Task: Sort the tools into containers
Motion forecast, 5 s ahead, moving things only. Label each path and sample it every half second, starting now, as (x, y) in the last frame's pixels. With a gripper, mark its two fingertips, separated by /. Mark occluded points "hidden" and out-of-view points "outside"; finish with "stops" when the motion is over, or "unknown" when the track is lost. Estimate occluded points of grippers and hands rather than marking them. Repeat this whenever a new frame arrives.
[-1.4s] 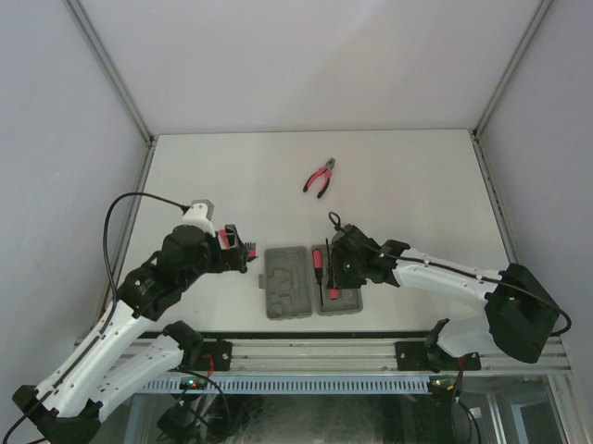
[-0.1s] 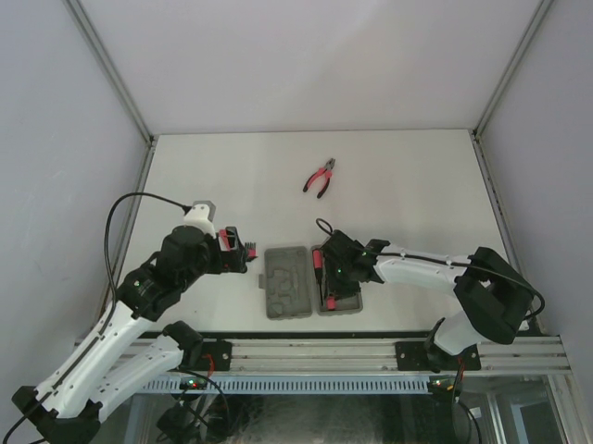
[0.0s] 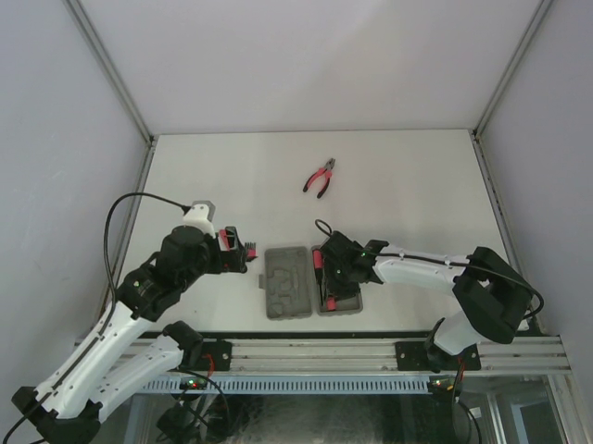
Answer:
grey tool case: (312, 281) (312, 281) (312, 281) (312, 281) (312, 281) (312, 279) (311, 270) stops
red and black screwdriver: (330, 289) (330, 289) (330, 289) (330, 289) (330, 289) (329, 287) (327, 278) stops
robot's left gripper: (214, 249)/(245, 250) (210, 251)/(242, 251) (211, 249)/(242, 247) (234, 264)/(261, 263) (253, 271)/(271, 270) (259, 281)/(274, 280) (261, 283)/(274, 283) (263, 284)/(274, 283) (267, 291)/(281, 290) (253, 280)/(271, 279) (252, 271)/(268, 270)
robot's right gripper: (326, 299)/(333, 299) (321, 296)/(337, 295) (322, 283)/(338, 281) (344, 281)/(356, 281) (361, 289)/(367, 289) (359, 290)/(362, 290) (356, 281)/(358, 281) (352, 274)/(362, 274) (351, 273)/(362, 273) (343, 273)/(354, 272) (327, 269)/(334, 269)

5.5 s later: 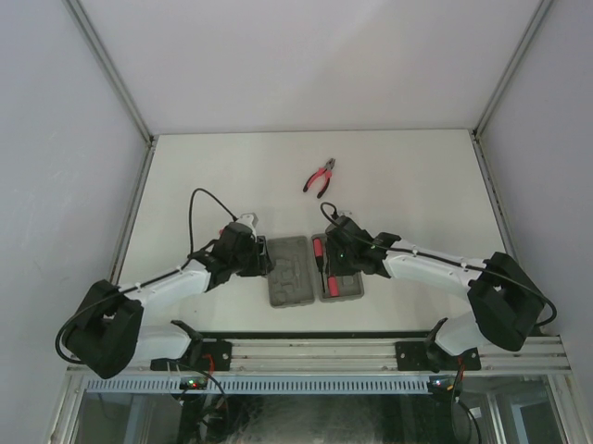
robot's left gripper: (259, 267)/(272, 266) (263, 257)/(273, 256) (267, 256)/(273, 256) (272, 255)/(272, 255) (272, 256)/(272, 256) (265, 261)/(265, 261) (263, 264)/(263, 264) stops

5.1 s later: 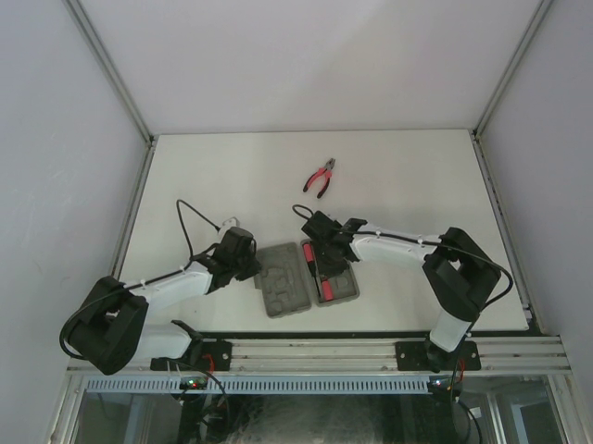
robot's left gripper: (260, 267)/(260, 267) (261, 267)/(261, 267) (261, 267)/(261, 267) (264, 267)/(264, 267) (269, 265)/(269, 265) (261, 250)/(269, 248) (254, 235)/(261, 234) (225, 238)/(237, 238) (211, 243)/(225, 244) (208, 244)/(222, 244) (206, 243)/(219, 244)
robot's right gripper: (324, 278)/(325, 278) (326, 281)/(326, 281) (326, 281)/(327, 281) (322, 273)/(331, 271) (342, 267)/(352, 266) (356, 275)/(371, 274) (362, 264)/(376, 265) (344, 223)/(357, 226) (333, 196)/(346, 200) (324, 184)/(335, 189) (323, 177)/(333, 181)

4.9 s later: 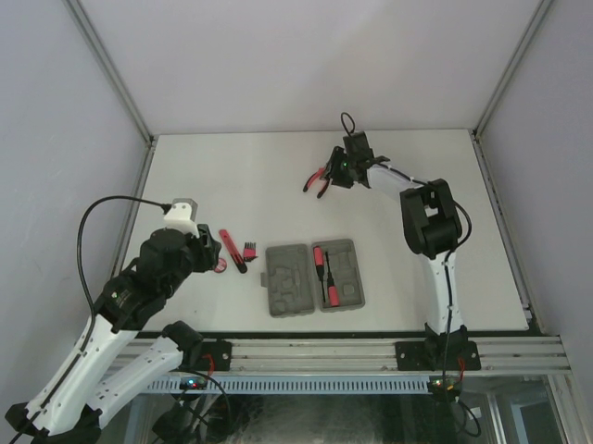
red-handled pliers: (322, 177) (322, 177) (322, 177) (333, 181) (352, 196) (365, 214) (377, 223) (378, 225) (382, 226) (386, 227) (358, 241)
robot's left gripper: (206, 243)/(219, 244) (205, 243)/(219, 244) (206, 243)/(219, 244) (207, 244)/(220, 244) (208, 244)/(221, 244) (209, 244)/(223, 245) (211, 244)/(225, 244) (212, 243)/(225, 244) (212, 243)/(225, 244) (215, 243)/(230, 245) (236, 245)/(249, 247)
robot's right gripper: (323, 177)/(333, 182) (325, 181)/(333, 184) (329, 180)/(334, 182) (340, 184)/(342, 185) (360, 199)/(363, 200) (372, 216)/(375, 217) (385, 225)/(388, 226) (386, 229)/(392, 231) (388, 227)/(390, 228) (396, 227)/(398, 227) (364, 239)/(367, 239)

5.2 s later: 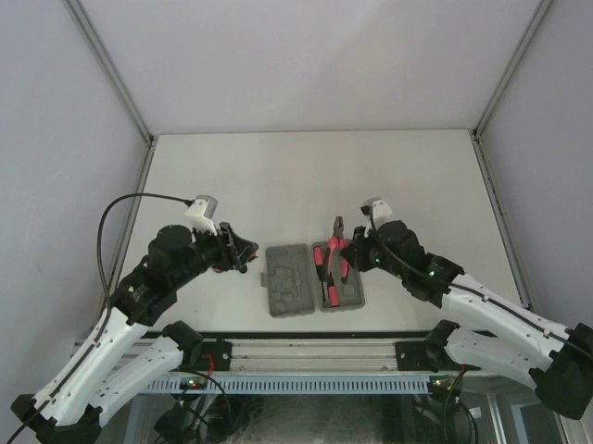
red-handled pliers: (337, 250) (297, 268) (285, 274) (279, 274) (275, 269) (273, 270) (270, 272) (267, 273) (268, 274) (287, 277) (327, 271)
robot's left gripper: (245, 243)/(257, 245) (261, 241)/(272, 241) (267, 240)/(276, 241) (269, 239)/(278, 240) (276, 240)/(277, 240) (274, 244)/(275, 244) (270, 244)/(271, 244) (269, 244)/(270, 244) (263, 244)/(269, 243) (251, 245)/(266, 244) (235, 245)/(254, 246)
robot's right gripper: (342, 251)/(345, 250) (300, 270)/(303, 268) (287, 271)/(289, 268) (284, 273)/(285, 270) (279, 266)/(281, 264) (271, 269)/(290, 252) (257, 276)/(287, 259) (254, 281)/(273, 271) (258, 284)/(274, 274) (273, 284)/(290, 276) (322, 274)/(340, 271)

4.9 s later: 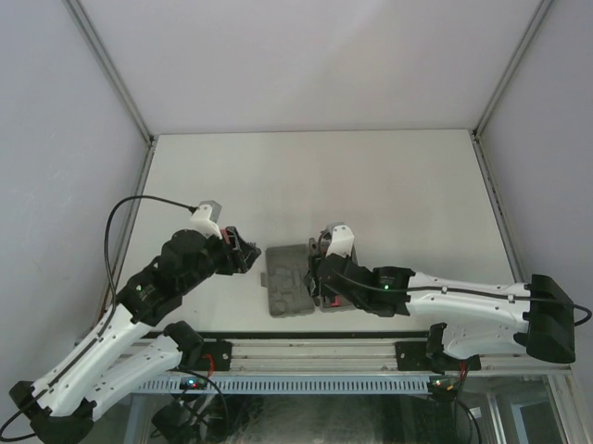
red-handled pliers: (320, 272) (346, 270) (345, 274) (345, 276) stops
robot's left gripper: (241, 249)/(259, 250) (230, 245)/(249, 248) stops
robot's right gripper: (308, 277)/(326, 272) (338, 270)/(357, 269) (340, 282)/(359, 280) (337, 281)/(355, 279) (339, 281)/(357, 279) (338, 281)/(358, 278) (338, 277)/(356, 274) (350, 276)/(357, 275) (353, 279)/(356, 278) stops

